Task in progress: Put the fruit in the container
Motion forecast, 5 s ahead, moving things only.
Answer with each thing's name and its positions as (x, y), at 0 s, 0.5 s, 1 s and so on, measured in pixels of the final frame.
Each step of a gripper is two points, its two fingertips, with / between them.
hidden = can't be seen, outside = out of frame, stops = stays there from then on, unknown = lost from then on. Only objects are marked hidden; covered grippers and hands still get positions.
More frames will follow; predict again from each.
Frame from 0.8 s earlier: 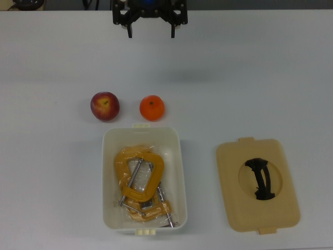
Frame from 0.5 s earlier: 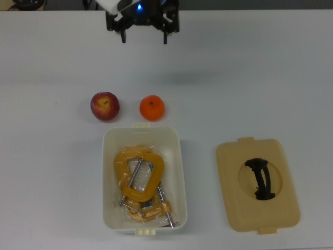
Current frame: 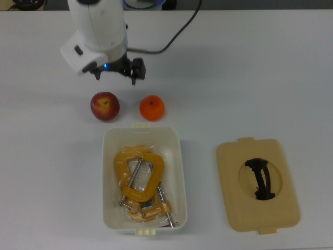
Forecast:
red apple: (105, 106) (101, 104) (92, 105) (76, 113) (65, 117) (64, 107) (69, 88) (74, 79) (74, 76) stops
gripper: (100, 77)/(133, 82) (90, 98)/(120, 105) (80, 96)/(109, 103) (81, 102)/(97, 106) (62, 102)/(91, 110) (38, 109)/(69, 119) (42, 114)/(72, 123) (57, 89)/(87, 96) (63, 80)/(93, 83) (54, 69)/(84, 71) (55, 68)/(86, 70)

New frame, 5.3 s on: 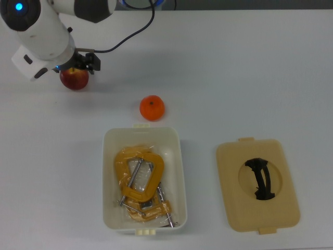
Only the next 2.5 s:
gripper: (60, 70)/(92, 71) (80, 73)/(113, 77) (103, 75)/(136, 80) (103, 74)/(138, 79) (102, 68)/(138, 73) (101, 46)/(140, 51)

